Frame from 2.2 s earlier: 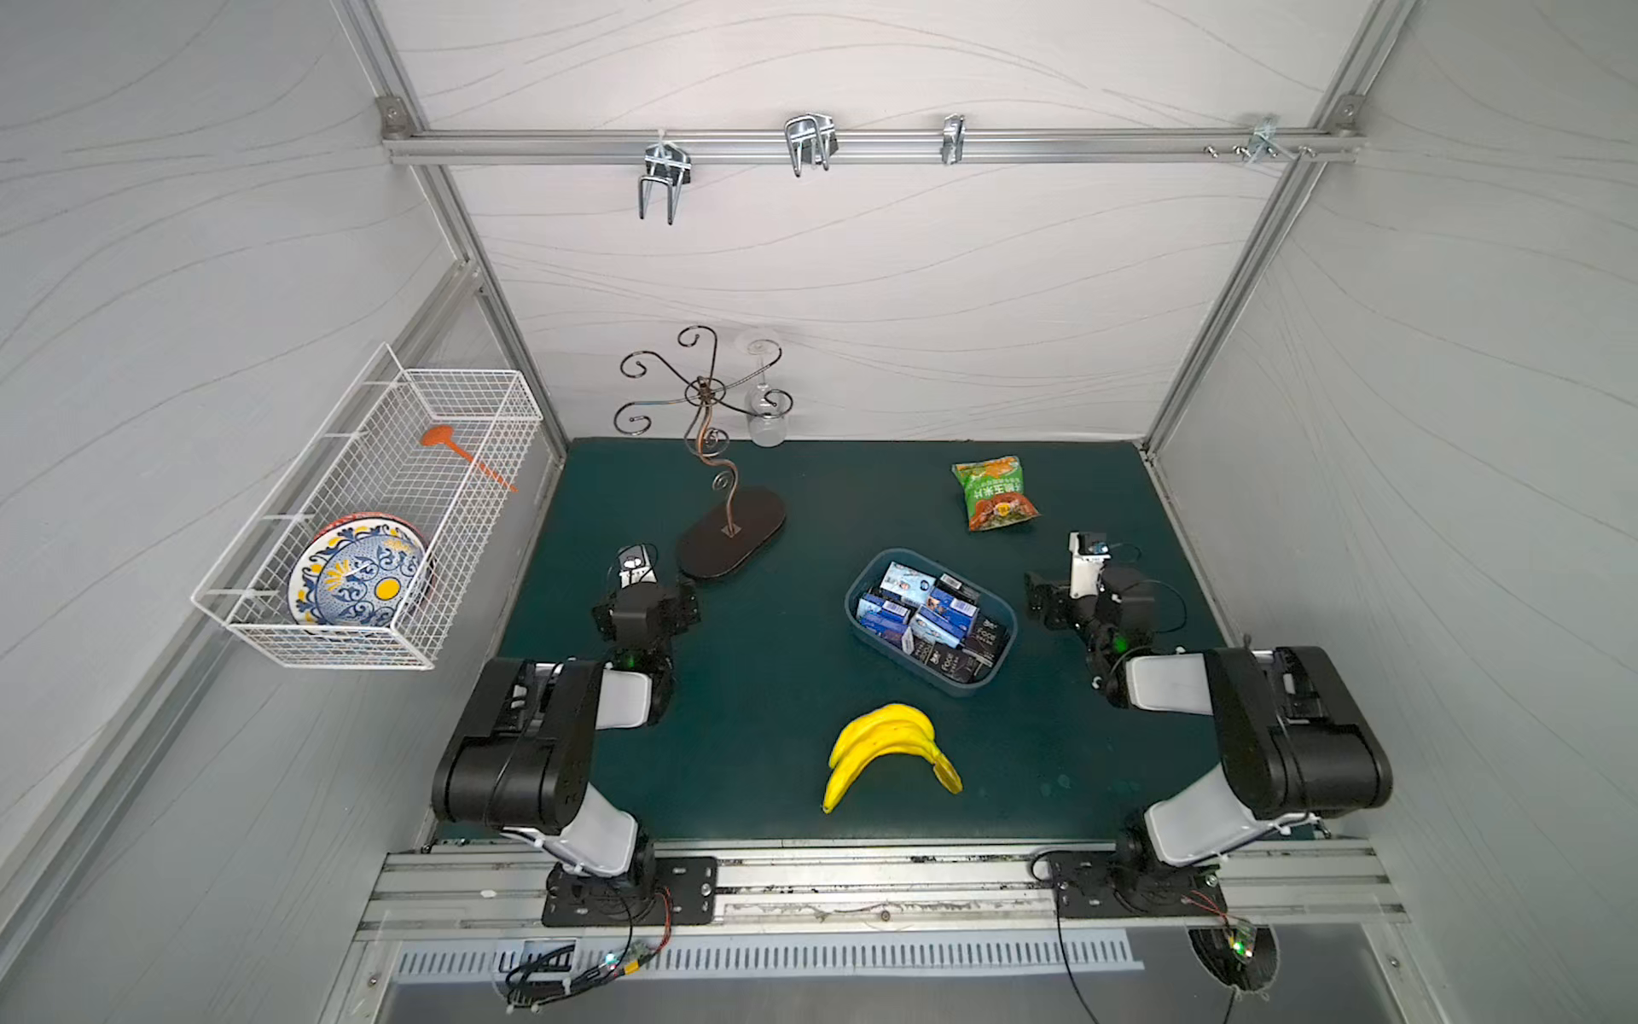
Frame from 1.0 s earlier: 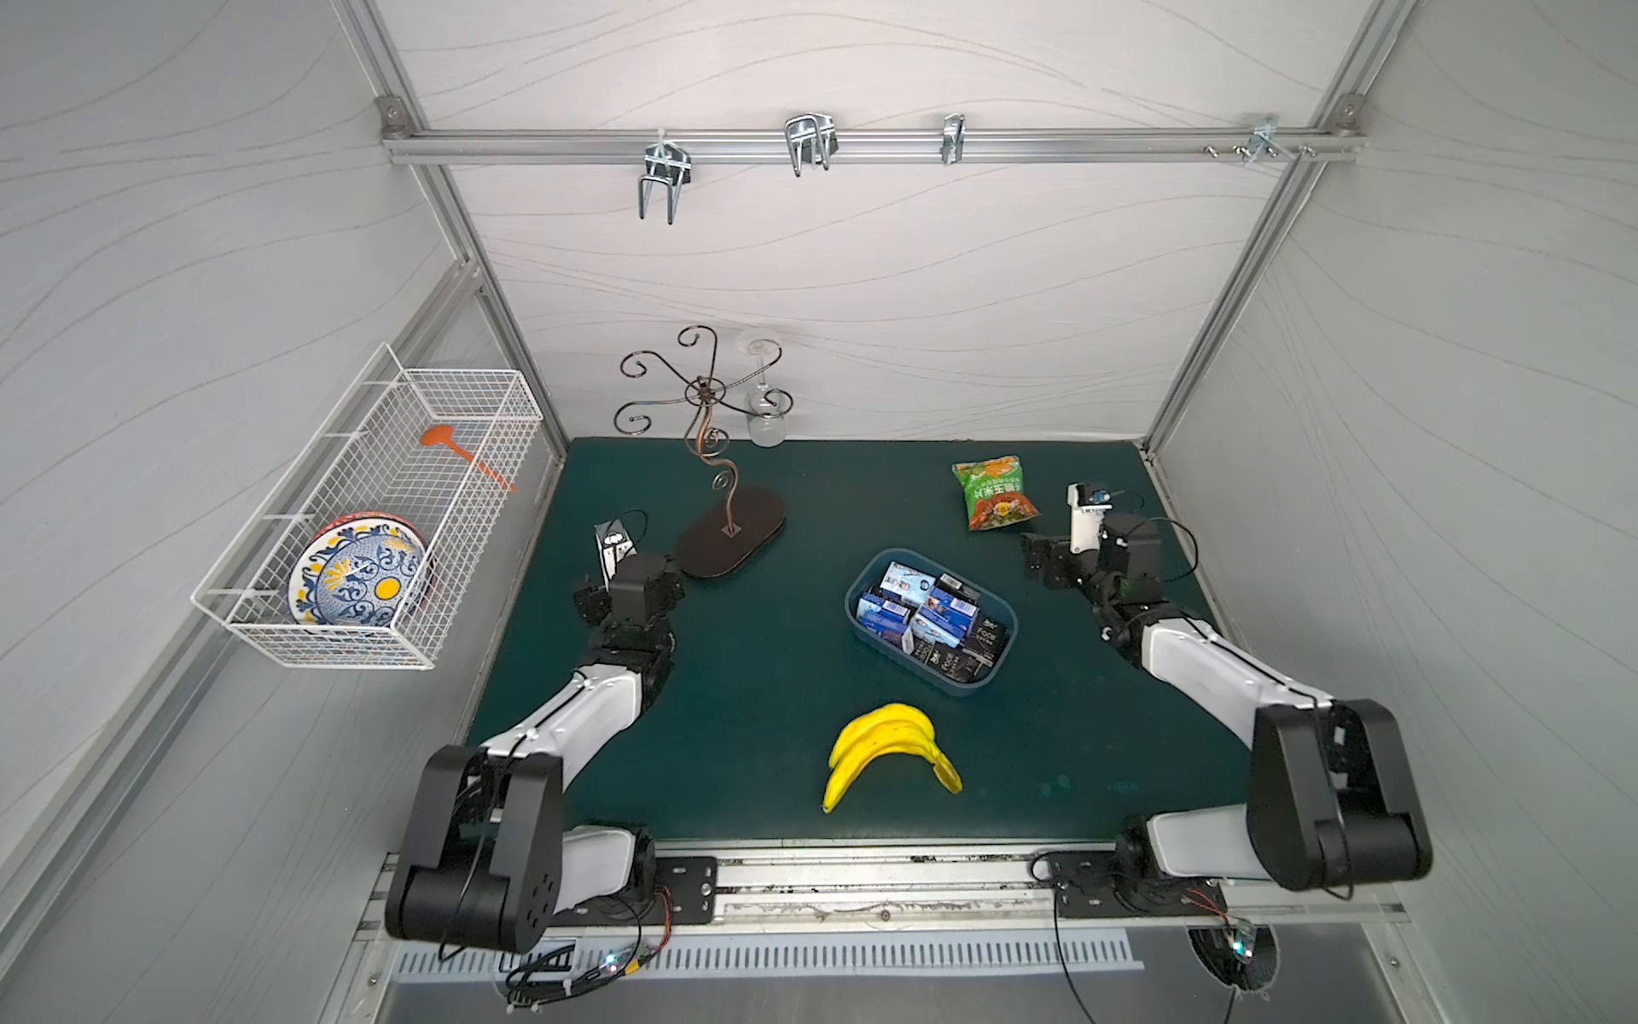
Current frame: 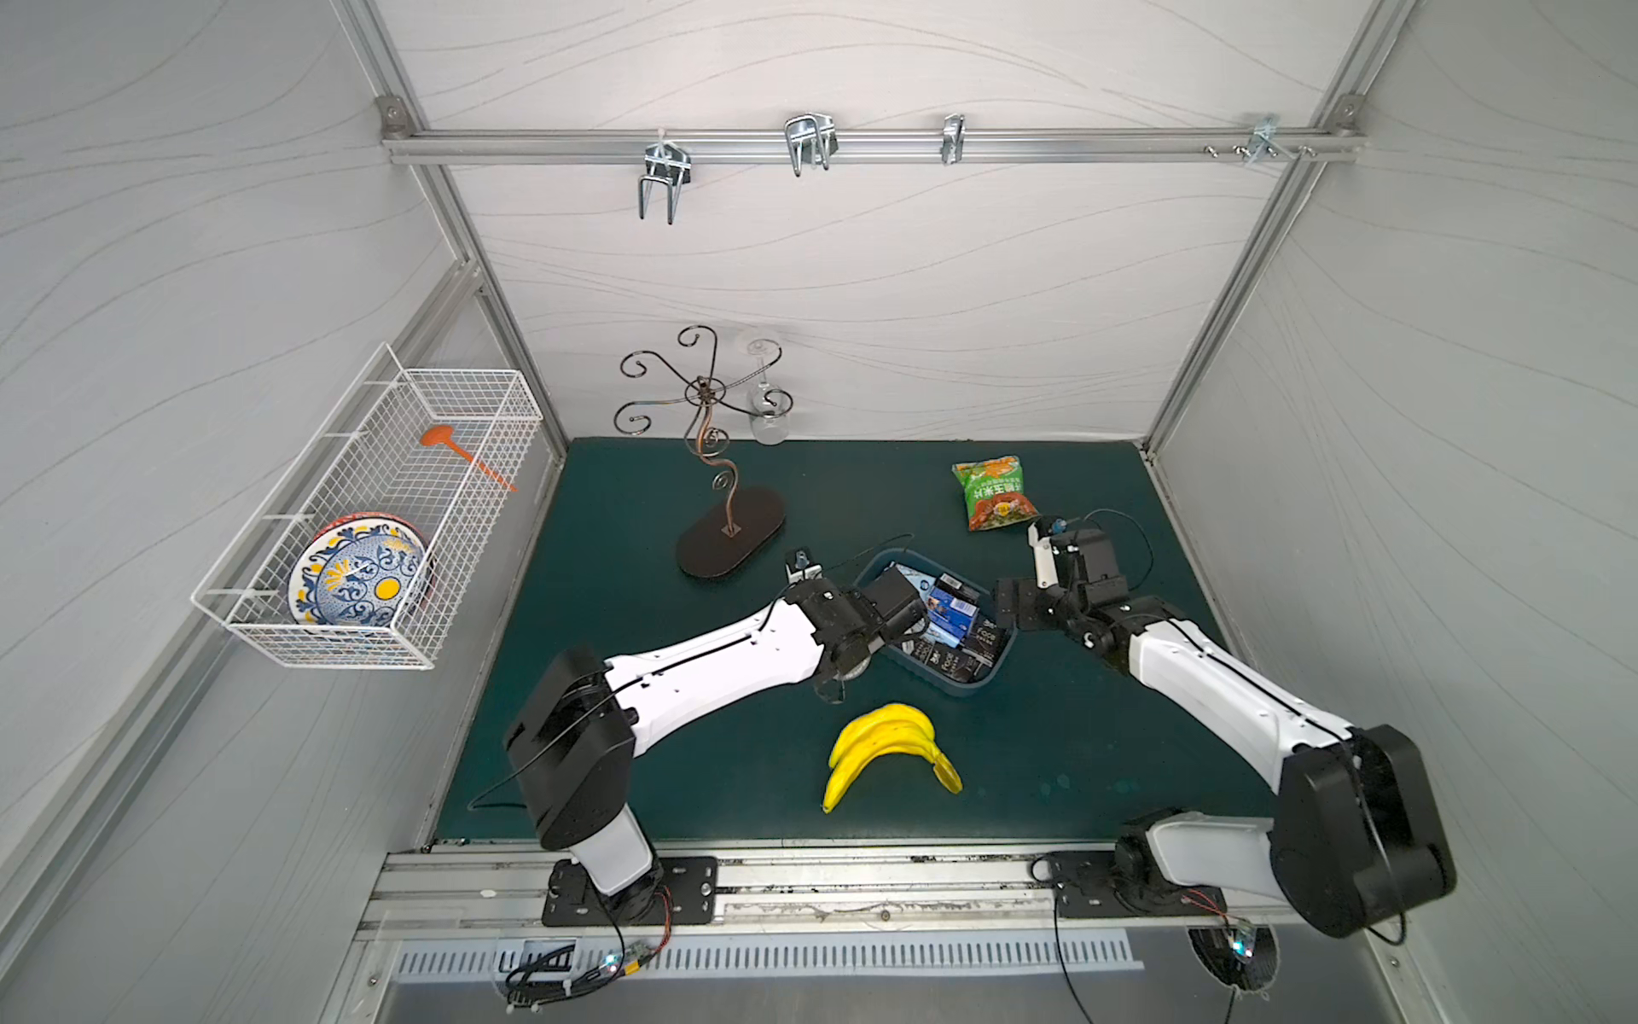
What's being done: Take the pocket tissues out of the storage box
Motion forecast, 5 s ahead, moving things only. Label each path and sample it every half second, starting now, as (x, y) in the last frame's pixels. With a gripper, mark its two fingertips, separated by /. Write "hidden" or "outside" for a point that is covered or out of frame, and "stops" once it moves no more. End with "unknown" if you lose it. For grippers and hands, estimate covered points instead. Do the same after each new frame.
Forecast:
teal plastic storage box: (932, 620) (932, 620) (932, 620) (932, 619) (924, 600) (904, 583) stops
blue tissue pack: (950, 609) (950, 609) (950, 609) (948, 608) (937, 590) (920, 578) (914, 589) (914, 589) (914, 589) (932, 594) (979, 606)
light blue tissue pack: (937, 627) (937, 627) (937, 627) (932, 625) (918, 601) (899, 586) (889, 594) stops
left gripper: (909, 596)/(916, 622) (924, 603)/(924, 628) (912, 607)/(907, 630) (904, 599)/(898, 622) (886, 564)/(878, 585) (860, 538)/(853, 556) (840, 540)/(831, 558) (830, 549)/(824, 568) (826, 561)/(829, 582) (827, 571)/(835, 594) (834, 579)/(842, 602)
right gripper: (998, 586)/(1001, 620) (1001, 586)/(1003, 620) (1000, 586)/(1002, 620) (995, 588)/(997, 621) (986, 589)/(988, 621) (955, 582)/(959, 613) (919, 577)/(926, 608) (909, 576)/(917, 605) (910, 576)/(918, 601) (932, 580)/(940, 603) (985, 589)/(995, 612)

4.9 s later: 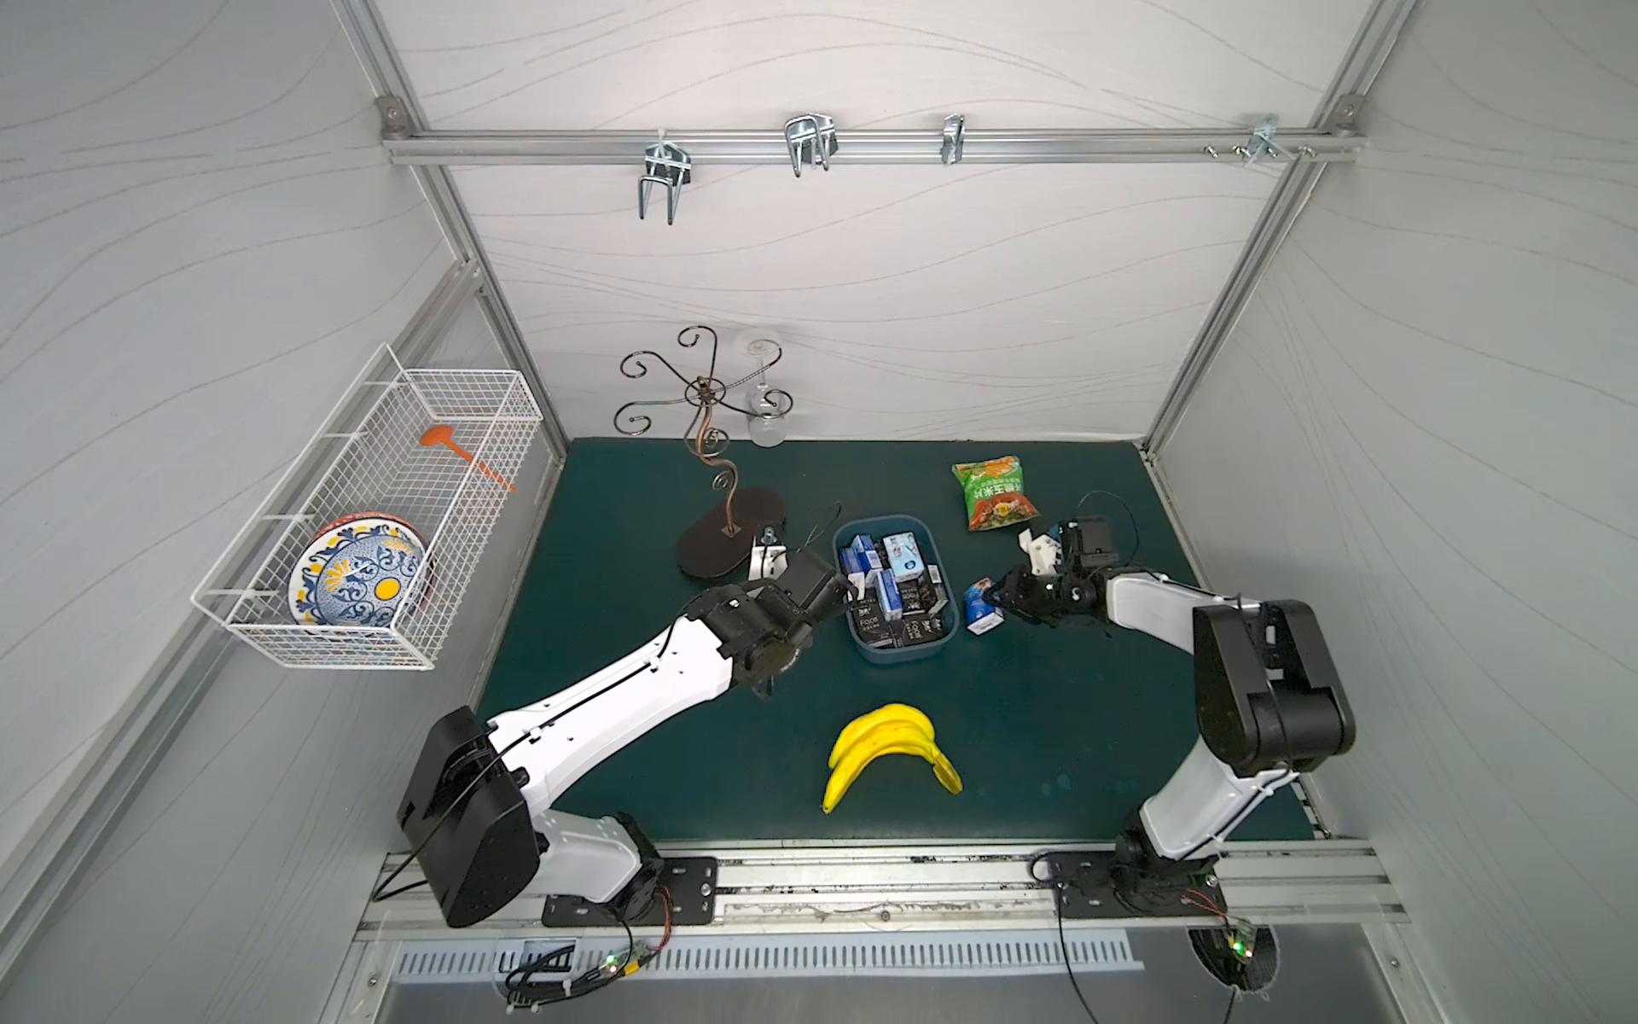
light blue tissue pack: (888, 594) (888, 594) (888, 594) (888, 594) (888, 594) (904, 589) (982, 565) (1000, 604) (1005, 613) (1013, 607) (1022, 607)
right gripper: (985, 589)/(996, 612) (979, 586)/(989, 609) (973, 573)/(983, 596) (930, 577)/(941, 602) (886, 580)/(899, 608) (898, 579)/(908, 602) (986, 555)/(994, 580) (1003, 591)/(1013, 615) (1001, 599)/(1015, 623) (1005, 587)/(1021, 615) (1012, 583)/(1029, 608)

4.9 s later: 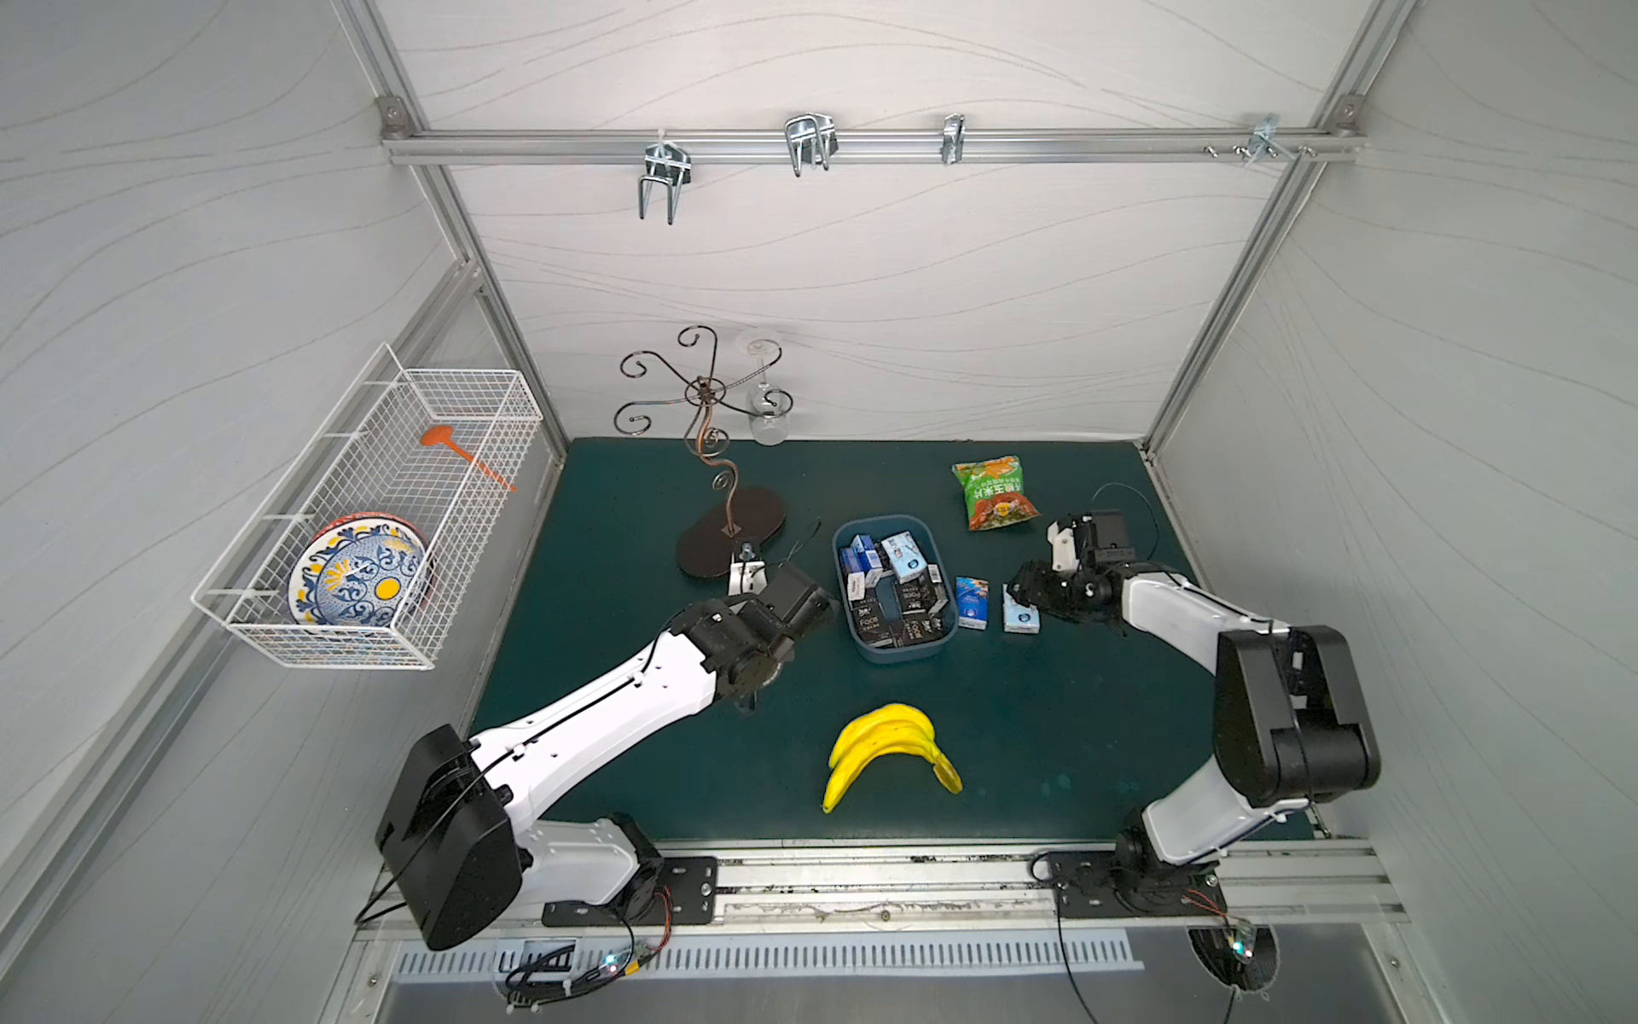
blue tissue pack: (973, 604) (973, 604) (973, 604) (973, 604) (970, 601) (968, 598) (965, 591) (965, 581) stops
light blue tissue pack: (1021, 607) (1024, 609) (1011, 589) (1001, 571) hidden hidden hidden hidden hidden hidden hidden
right gripper: (1014, 581)/(1031, 607) (1006, 589)/(1019, 614) (996, 571)/(1006, 594) (983, 556)/(993, 576) (977, 575)/(987, 597) (972, 594)/(980, 619) (970, 596)/(978, 622) (970, 586)/(975, 609) (969, 581)/(974, 604) (968, 577)/(972, 600) (974, 568)/(977, 591)

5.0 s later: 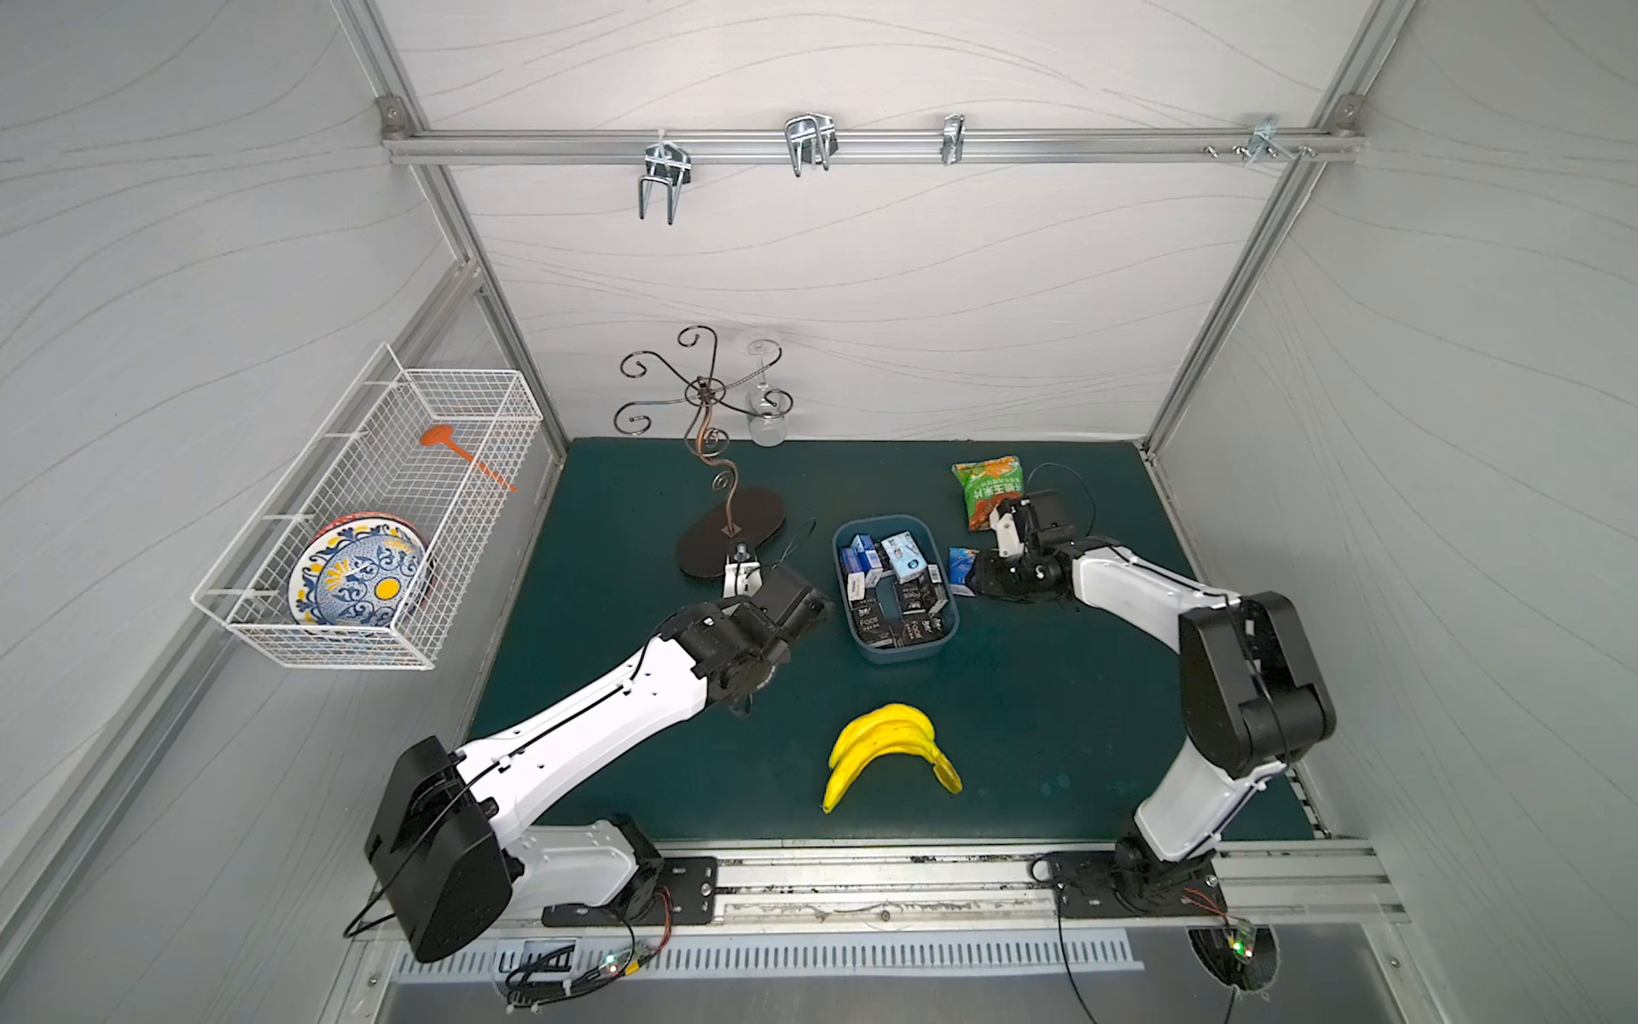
right gripper: (973, 568)/(975, 591) (996, 561)/(1003, 582) (1006, 554)/(1016, 573) (996, 550)/(1006, 568) (981, 552)/(993, 571) (938, 558)/(953, 579) (895, 563)/(914, 588) (857, 563)/(875, 586) stops

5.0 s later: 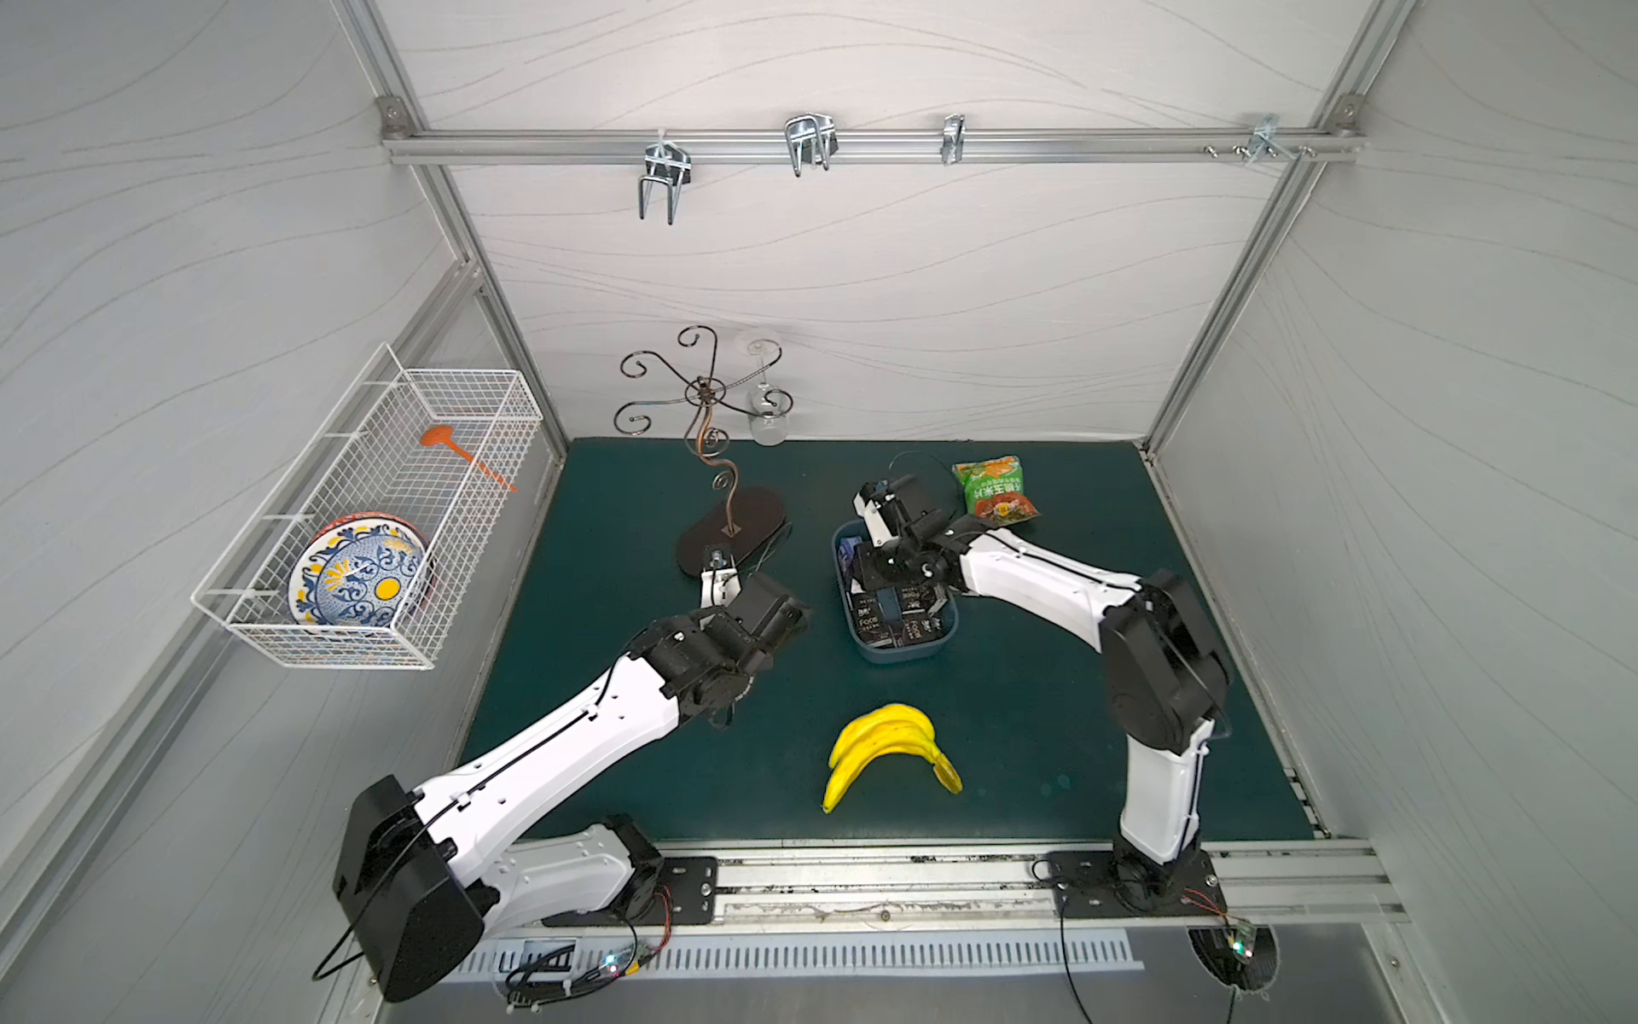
dark purple tissue pack: (873, 558) (1026, 548) (1044, 576) (1051, 582) (1048, 577) (1033, 574) stops
right gripper: (863, 561)/(873, 579) (1029, 543)/(1039, 563) (1052, 576)/(1062, 596) (1066, 578)/(1078, 605) (1063, 570)/(1073, 594) (1043, 564)/(1049, 587) (1044, 563)/(1049, 586) (1059, 556)/(1066, 577) (1062, 560)/(1072, 583) (1055, 560)/(1065, 579) (1049, 557)/(1058, 575)

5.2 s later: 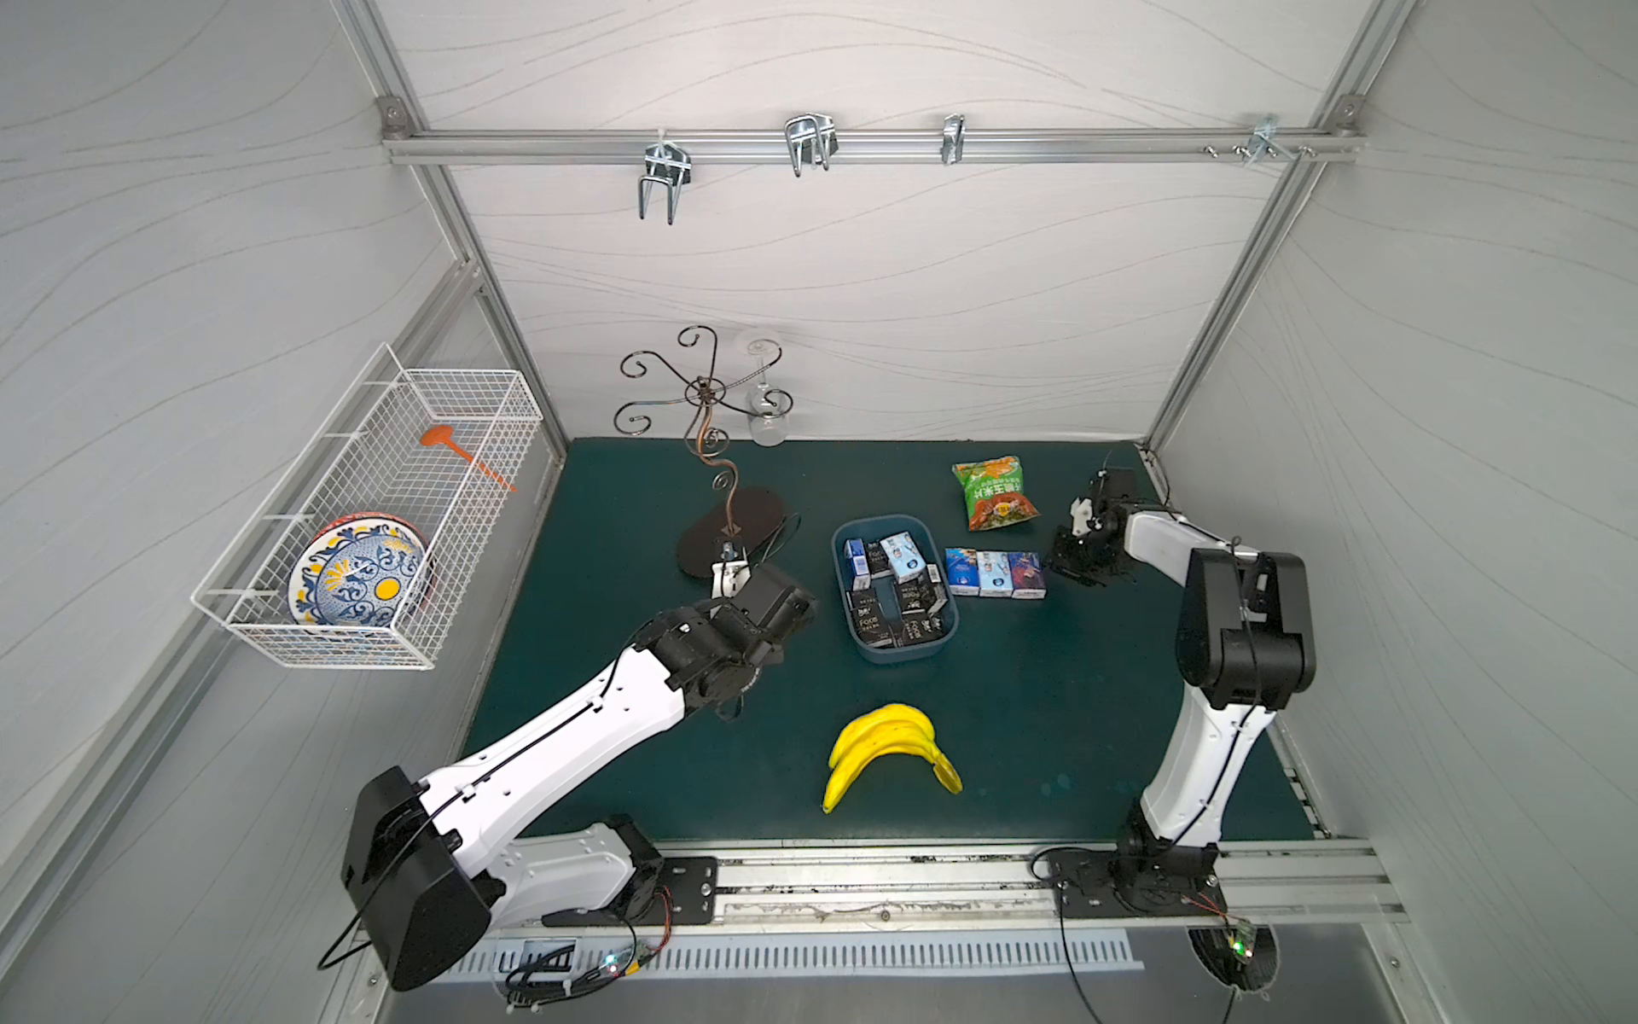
blue and white tissue pack: (857, 563) (857, 563) (857, 563) (857, 563) (857, 563) (948, 537) (1034, 545) (1072, 593) (1098, 609) stops
right gripper: (1047, 556)/(1055, 573) (941, 540)/(955, 559) (869, 536)/(887, 556) (852, 549)/(869, 569) (852, 553)/(865, 571) (950, 527)/(960, 547) (1041, 535)/(1050, 557) (1076, 582)/(1088, 603) (1095, 591)/(1113, 616) (1109, 594)/(1130, 625) (1118, 596)/(1136, 630)

